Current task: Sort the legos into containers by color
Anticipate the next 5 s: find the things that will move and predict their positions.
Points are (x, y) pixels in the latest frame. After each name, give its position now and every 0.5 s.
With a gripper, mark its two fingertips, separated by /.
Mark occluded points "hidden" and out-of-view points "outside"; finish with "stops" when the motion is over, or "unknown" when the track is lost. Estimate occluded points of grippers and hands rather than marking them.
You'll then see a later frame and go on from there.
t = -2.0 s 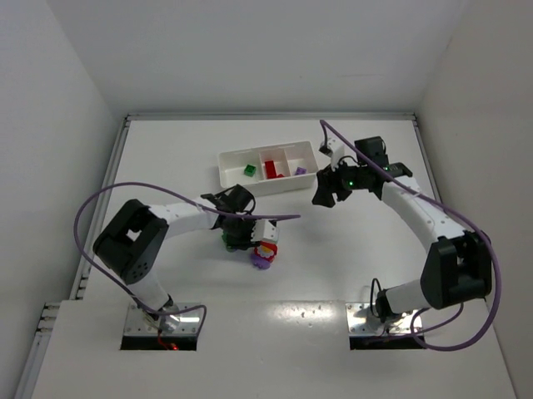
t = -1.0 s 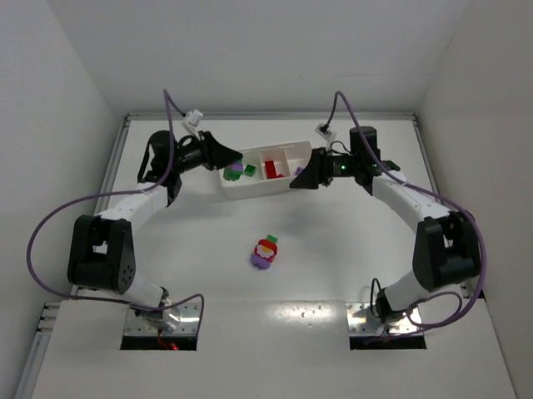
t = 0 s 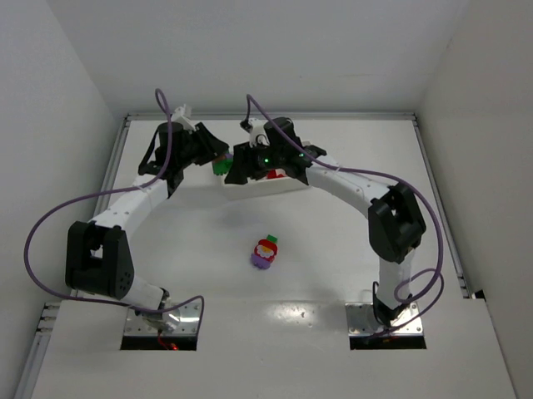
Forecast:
small green square brick: hidden hidden hidden hidden (200, 150) (215, 161) (231, 171) hidden hidden hidden hidden
purple brick with orange pattern: (226, 156) hidden hidden hidden (210, 186) (238, 187) (268, 189) (271, 193) (271, 193) (265, 190) (264, 192)
long green brick: (222, 165) (218, 165) hidden (214, 163) (213, 187) (241, 193) (272, 195) (274, 200) (274, 201) (268, 200) (266, 203)
robot's left gripper: (220, 148)/(227, 145) (220, 147)/(227, 143) (222, 146)/(229, 142) (217, 143)/(223, 139) (193, 144)/(200, 140) (216, 151)/(224, 150) (225, 166)/(242, 167) (244, 172)/(250, 183) (253, 181)/(251, 198) (259, 186)/(259, 203) (263, 194)/(263, 201)
robot's right gripper: (226, 180)/(239, 174) (215, 172)/(231, 166) (212, 177)/(227, 172) (217, 174)/(225, 171) (208, 199)/(215, 193) (269, 185)/(276, 179) (272, 204)/(276, 197) (274, 214)/(274, 206) (275, 212)/(274, 206) (269, 212)/(268, 206) (267, 215)/(266, 209)

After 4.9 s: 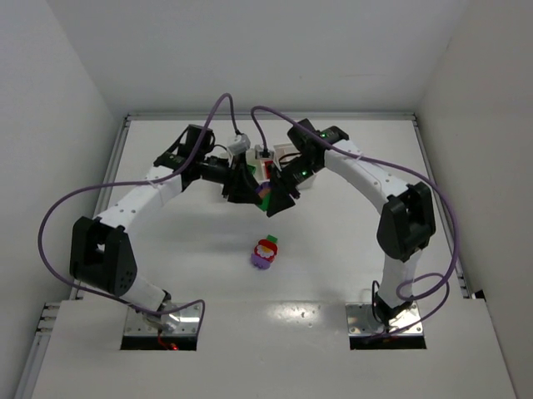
purple brick with orange pattern: (263, 190) (265, 195) (268, 176) (286, 146) (298, 147) (298, 163) (298, 162) (298, 162) hidden hidden hidden
long green brick: (266, 202) (267, 207) (286, 215) (308, 198) (320, 193) (322, 192) (312, 191) (300, 188) (285, 199) (284, 198) (281, 196)
green brick: hidden hidden (290, 218) (312, 202) (324, 196) (326, 195) (317, 196) (304, 192) (290, 203) (288, 202) (285, 201)
robot's left gripper: (263, 192)/(263, 201) (263, 197)/(262, 204) (260, 186)/(260, 193) (283, 147)/(288, 152) (298, 151)/(303, 154) (298, 151)/(308, 157) (290, 161)/(287, 171) (280, 178)/(277, 189) (281, 175)/(282, 188) (283, 182)/(282, 195) (285, 186)/(284, 198)
robot's right gripper: (267, 214)/(266, 209) (268, 219)/(266, 213) (286, 234)/(286, 227) (309, 210)/(312, 201) (322, 203)/(326, 195) (324, 203)/(327, 196) (311, 205)/(311, 199) (299, 204)/(298, 198) (287, 215)/(285, 209) (285, 213)/(284, 207) (283, 208)/(282, 202)

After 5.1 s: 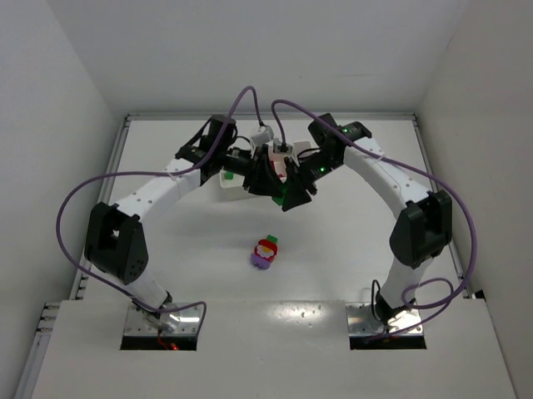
long green brick: (280, 196) (281, 198) (267, 161) (251, 153) (237, 174) (237, 180) hidden (237, 180) stops
green brick: (285, 200) (286, 202) (292, 211) (297, 202) (296, 196) (292, 196) (287, 197) (284, 198) (283, 198) stops
robot's left gripper: (285, 188)/(284, 195) (284, 189)/(284, 195) (269, 165)/(270, 170) (239, 153)/(246, 156) (226, 161)/(245, 165) (257, 160)/(260, 171) (268, 178)/(266, 189) (277, 186)/(277, 197) (280, 193)/(281, 204) stops
robot's right gripper: (282, 208)/(282, 202) (283, 212)/(282, 205) (293, 223)/(293, 216) (297, 213)/(297, 207) (296, 205)/(297, 198) (294, 207)/(293, 201) (290, 210)/(288, 204) (285, 211)/(283, 205) (283, 210)/(281, 204) (282, 209)/(280, 203) (281, 210)/(279, 197)

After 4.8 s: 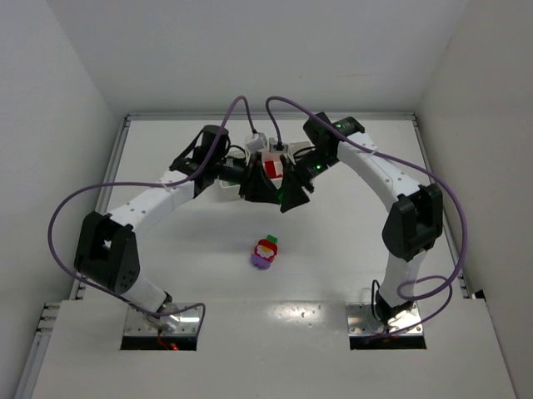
green brick: (281, 196) (277, 196) (272, 188) (255, 170) (247, 156) (244, 136) (233, 156) hidden (230, 171) stops
robot's left gripper: (279, 194)/(280, 200) (274, 197)/(275, 202) (269, 189)/(270, 194) (250, 172)/(254, 175) (246, 164)/(245, 161) (244, 134)/(248, 134) (226, 161)/(234, 162) (227, 167)/(242, 170) (234, 190)/(244, 201) (209, 187)/(222, 196) (186, 190)/(198, 190)
robot's right gripper: (281, 210)/(279, 200) (286, 205)/(284, 190) (291, 203)/(288, 187) (297, 207)/(301, 194) (298, 202)/(304, 188) (298, 202)/(304, 188) (298, 202)/(305, 188) (299, 202)/(305, 188) (294, 224)/(297, 209) (298, 236)/(289, 215) (292, 245)/(277, 228)

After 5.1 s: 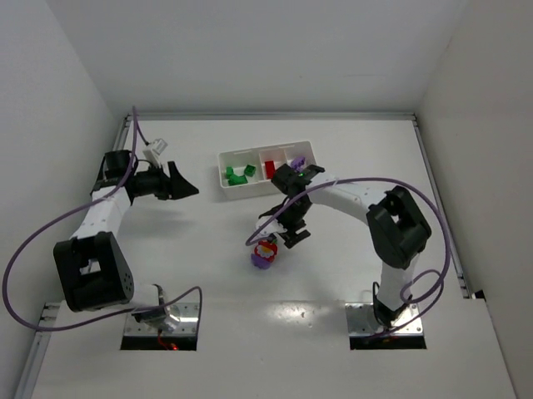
purple scalloped brick: (261, 261) (261, 261) (257, 262) (256, 269) (249, 259) (244, 230) (245, 220) (249, 219) (250, 213) (249, 213) (242, 193)
red brick with flower print: (266, 250) (264, 250) (261, 251) (262, 259) (260, 252) (256, 229) (258, 220) (262, 219) (262, 214) (263, 215) (277, 216)
robot's left gripper: (187, 190)/(198, 190) (188, 188)/(198, 189) (188, 191)/(198, 191) (189, 192)/(199, 192) (192, 196)/(201, 197) (219, 211)/(224, 215) (240, 209)/(244, 215) (248, 211)/(253, 216) (247, 211)/(252, 216) (247, 212)/(250, 214) (240, 189)/(243, 192)
robot's right gripper: (290, 246)/(274, 230) (276, 247)/(261, 233) (272, 246)/(260, 237) (276, 255)/(265, 249) (273, 254)/(266, 248) (268, 228)/(266, 219) (271, 225)/(271, 216) (276, 225)/(276, 216) (275, 220)/(275, 210) (277, 221)/(278, 211) (293, 223)/(294, 214)

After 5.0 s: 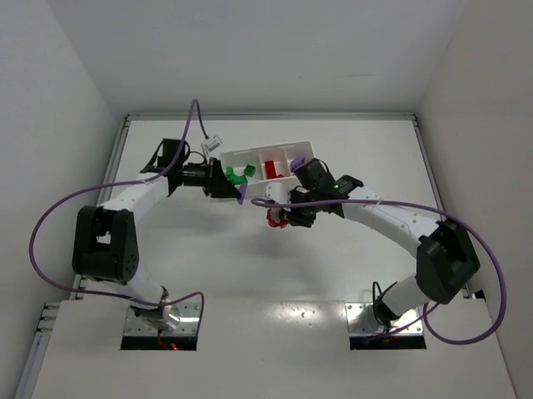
purple scalloped brick: (242, 194) (282, 162) (301, 155) (301, 163) (300, 161) hidden hidden hidden hidden (301, 161) (301, 161)
red brick with flower print: (277, 216) (295, 218) (306, 214) (306, 213) (296, 192) (289, 186) (286, 185) (286, 185) (286, 185) (284, 184) (282, 183)
robot's left gripper: (239, 192)/(242, 195) (279, 151)/(283, 154) (298, 154)/(302, 156) (299, 157)/(305, 159) (272, 154)/(276, 161) (273, 173)/(276, 177) (274, 172)/(277, 177) (281, 179)/(281, 184) (281, 187)/(283, 190) (283, 183)/(285, 184) (281, 178)/(283, 179)
robot's right gripper: (291, 223)/(292, 213) (311, 229)/(312, 219) (320, 225)/(322, 216) (319, 223)/(322, 215) (309, 205)/(312, 196) (299, 192)/(302, 183) (298, 196)/(301, 186) (300, 197)/(303, 187) (299, 196)/(302, 187) (298, 194)/(300, 185) (299, 191)/(302, 181)

